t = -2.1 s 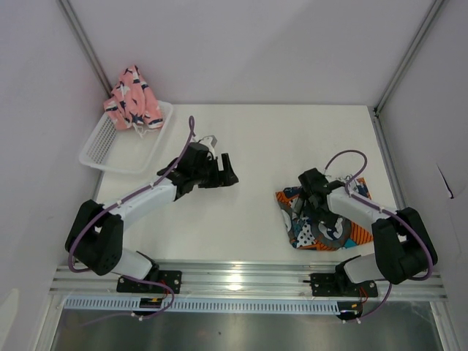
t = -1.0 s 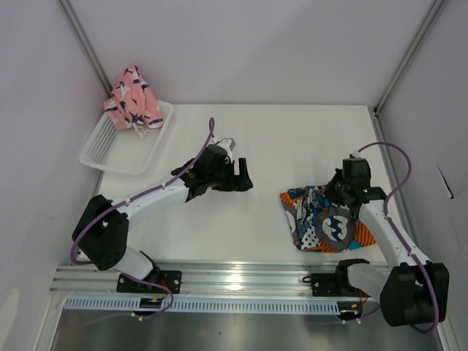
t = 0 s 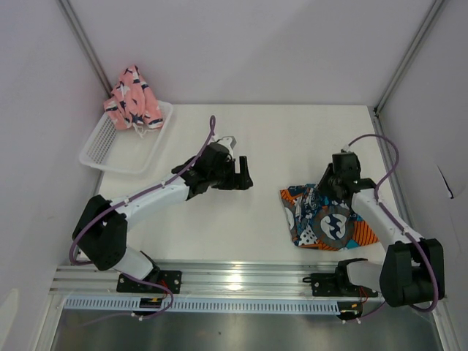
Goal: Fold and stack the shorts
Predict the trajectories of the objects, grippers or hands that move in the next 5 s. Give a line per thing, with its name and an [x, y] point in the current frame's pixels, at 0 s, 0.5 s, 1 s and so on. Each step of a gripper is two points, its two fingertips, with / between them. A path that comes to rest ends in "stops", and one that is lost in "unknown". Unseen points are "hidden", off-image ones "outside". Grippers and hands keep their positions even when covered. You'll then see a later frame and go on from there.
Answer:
pink shark-print shorts: [134, 102] [134, 102] [134, 102] [134, 102] [134, 102] [134, 102] [134, 102] [135, 101] [133, 96] [131, 93] [151, 112]
blue and orange patterned shorts: [331, 215] [331, 215] [333, 219] [342, 229] stops
robot's left gripper: [231, 183]/[252, 184] [231, 183]/[252, 183] [231, 183]/[251, 184] [230, 183]/[250, 183] [178, 136]/[199, 125] [126, 107]/[140, 88] [128, 122]/[140, 105] [140, 119]/[140, 119] [127, 89]/[127, 89] [121, 24]/[121, 24] [153, 66]/[153, 66]
robot's right gripper: [317, 188]/[322, 191] [292, 174]/[312, 177] [292, 186]/[311, 187] [298, 194]/[320, 197] [280, 156]/[303, 158] [269, 166]/[292, 166] [266, 162]/[289, 162] [266, 162]/[288, 162] [265, 164]/[287, 164] [265, 163]/[287, 163] [269, 155]/[291, 153]

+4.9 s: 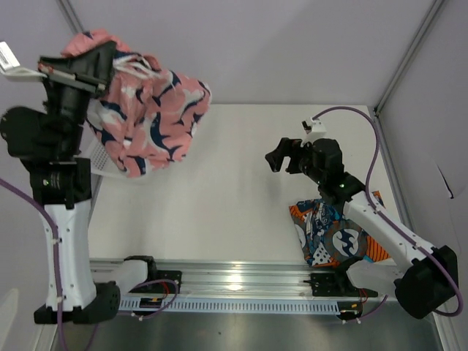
pink shark-print shorts: [144, 108] [172, 127] [200, 147] [227, 166] [220, 169] [232, 176] [228, 179] [199, 184] stops
robot's left gripper: [117, 39]/[117, 39] [240, 120]/[240, 120] [238, 133]/[238, 133] [237, 141]/[237, 141] [227, 143]/[227, 143] [250, 144]/[250, 144] [209, 129]/[209, 129] [177, 167]/[185, 151] [161, 143]/[178, 123] [155, 164]/[176, 149] [160, 171]/[185, 161]
robot's right gripper: [267, 156]/[289, 154] [274, 162]/[293, 157] [260, 173]/[272, 168] [248, 168]/[259, 163] [240, 169]/[250, 164] [258, 167]/[270, 157] [263, 159]/[280, 154] [242, 203]/[255, 194] [231, 217]/[241, 210] [218, 209]/[228, 199] [228, 205]/[228, 205]

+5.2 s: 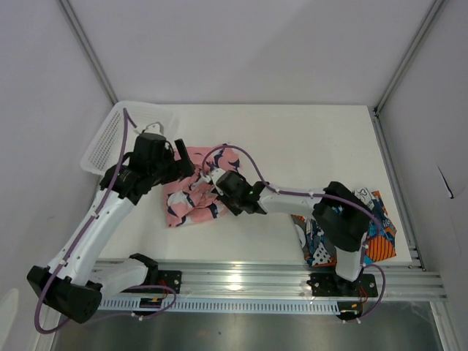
pink shark-print shorts: [200, 185] [212, 192] [222, 198] [224, 200] [221, 200] [220, 200] [220, 200] [211, 196] [195, 195] [191, 189] [188, 184]
robot's left gripper: [169, 175]/[194, 167] [202, 188]/[223, 189] [223, 186]/[226, 186] [178, 190]/[179, 190] [182, 179]/[200, 173] [199, 192]/[208, 191] [192, 191]/[192, 191] [155, 170]/[155, 170] [140, 145]/[140, 145] [140, 139]/[140, 139] [142, 133]/[142, 133]
robot's right gripper: [233, 205]/[233, 205] [251, 204]/[251, 204] [256, 199]/[256, 199] [266, 194]/[266, 194] [261, 205]/[261, 205] [260, 206]/[260, 206] [260, 206]/[260, 206] [252, 221]/[253, 220] [243, 241]/[251, 230] [234, 254]/[242, 243] [222, 230]/[230, 221]

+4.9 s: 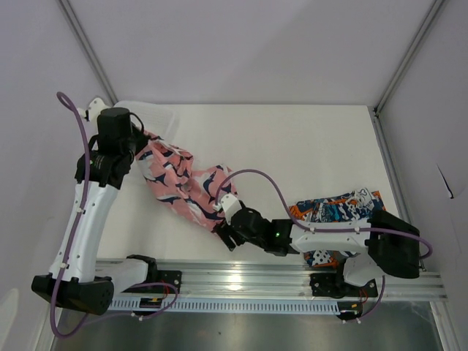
pink shark-print shorts: [188, 185] [188, 178] [194, 180] [195, 180] [195, 180] [195, 180] [195, 179] [198, 174] [206, 168] [215, 163] [229, 161]
robot's left gripper: [141, 134]/[141, 134] [140, 126]/[140, 126] [151, 125]/[151, 125] [151, 122]/[151, 122] [150, 122]/[150, 122] [150, 122]/[150, 122] [149, 123]/[149, 123] [148, 121]/[148, 121] [142, 106]/[142, 106] [133, 94]/[133, 94] [141, 116]/[141, 116]
robot's right gripper: [221, 236]/[235, 221] [229, 215]/[229, 215] [234, 204]/[243, 200] [243, 203]/[254, 197] [233, 220]/[243, 214] [228, 219]/[237, 214] [229, 216]/[229, 216] [243, 208]/[243, 208] [268, 187]/[268, 187] [273, 175]/[273, 175] [293, 120]/[293, 120]

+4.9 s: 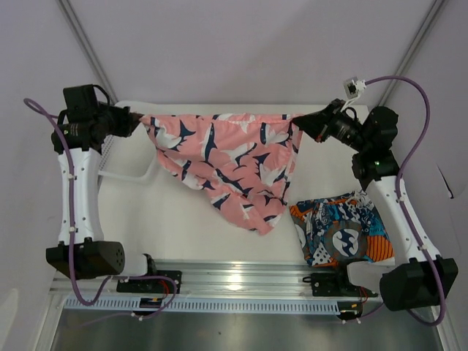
pink shark-print shorts: [230, 162] [217, 147] [209, 171] [221, 214] [213, 184] [212, 179] [217, 214] [213, 231] [213, 231] [216, 208] [218, 191]
robot's left gripper: [142, 116]/[142, 116] [119, 108]/[119, 108] [100, 136]/[100, 136] [85, 142]/[85, 142] [109, 111]/[109, 111] [92, 113]/[92, 113] [57, 150]/[57, 150] [134, 142]/[134, 142] [176, 161]/[176, 161] [184, 131]/[184, 131] [190, 120]/[191, 116]
robot's right gripper: [293, 119]/[293, 119] [305, 118]/[305, 118] [325, 160]/[325, 160] [363, 205]/[363, 205] [326, 121]/[326, 121] [343, 140]/[343, 140] [404, 233]/[404, 233] [308, 148]/[308, 148] [303, 170]/[303, 170] [307, 150]/[307, 150] [304, 124]/[305, 125]

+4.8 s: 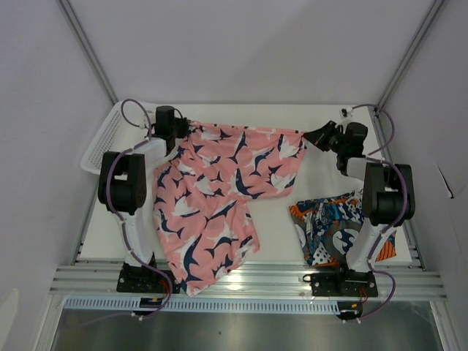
robot's left gripper: [189, 122]/[189, 122] [186, 114]/[193, 95] [215, 112]/[229, 98] [241, 140]/[256, 129] [242, 144]/[257, 132] [241, 144]/[256, 133] [239, 143]/[254, 132] [240, 141]/[255, 130] stops
robot's right gripper: [305, 135]/[305, 135] [302, 113]/[313, 121] [295, 151]/[304, 158] [285, 171]/[291, 175] [285, 173]/[285, 173] [287, 164]/[287, 164] [281, 159]/[289, 169] [275, 167]/[283, 175] [270, 174]/[276, 180] [270, 186]/[276, 192] [271, 181]/[275, 188]

